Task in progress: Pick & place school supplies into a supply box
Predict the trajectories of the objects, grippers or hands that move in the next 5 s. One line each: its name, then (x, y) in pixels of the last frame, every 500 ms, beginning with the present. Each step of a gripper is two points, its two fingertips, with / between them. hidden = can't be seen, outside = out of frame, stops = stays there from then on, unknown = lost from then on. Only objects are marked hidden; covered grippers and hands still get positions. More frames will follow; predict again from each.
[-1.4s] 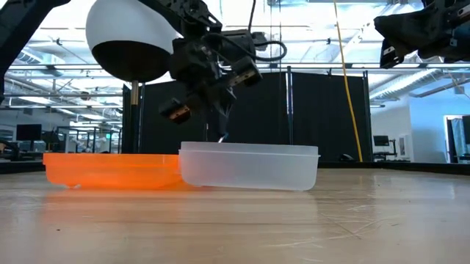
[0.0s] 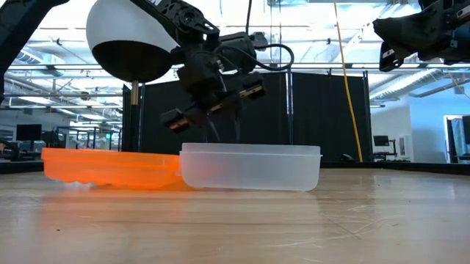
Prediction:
left gripper: (220, 142)/(238, 140) outside outside outside outside outside (99, 48)/(102, 45) (101, 66)/(104, 63) (103, 81)/(106, 78) stops
right gripper: (375, 29)/(373, 22) (371, 28)/(370, 21) (367, 26)/(366, 19) (363, 24)/(363, 18) (365, 37)/(364, 31) (366, 50)/(365, 45) (368, 60)/(367, 56) stops

